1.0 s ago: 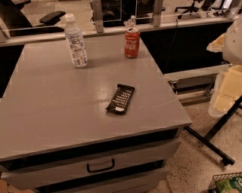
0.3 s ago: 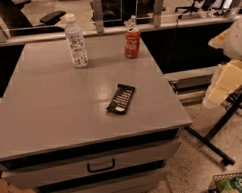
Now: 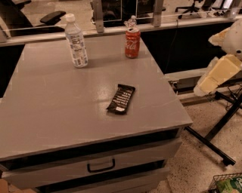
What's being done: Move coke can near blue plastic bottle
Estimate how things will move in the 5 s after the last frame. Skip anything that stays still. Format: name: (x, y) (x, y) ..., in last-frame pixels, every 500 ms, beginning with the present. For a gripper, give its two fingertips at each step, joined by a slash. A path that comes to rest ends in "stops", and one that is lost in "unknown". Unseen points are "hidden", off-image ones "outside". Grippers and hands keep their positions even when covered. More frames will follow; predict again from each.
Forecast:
robot gripper with yellow fingers: (197, 92)/(211, 40) (186, 79)/(206, 37) (174, 68)/(199, 30) (166, 68)/(193, 33) (159, 68)/(188, 36) (152, 66)/(181, 39) (143, 63)/(174, 40) (135, 59)/(165, 37) (127, 55)/(156, 34) (123, 51)/(148, 32) (123, 45)/(133, 35)

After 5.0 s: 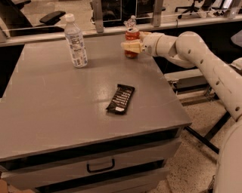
red coke can: (132, 43) (130, 38) (123, 31) (112, 36) (106, 46) (101, 54) (99, 56) (97, 55) (96, 53) stops
robot gripper with yellow fingers: (123, 45)/(133, 35) (122, 40)/(130, 31) (115, 33)/(124, 25) (104, 38)/(112, 28) (98, 48)/(105, 37) (94, 57)/(99, 45) (91, 60)/(96, 47) (90, 59)/(95, 46) (88, 57)/(93, 44) (86, 57)/(93, 43) (87, 62)/(99, 41)

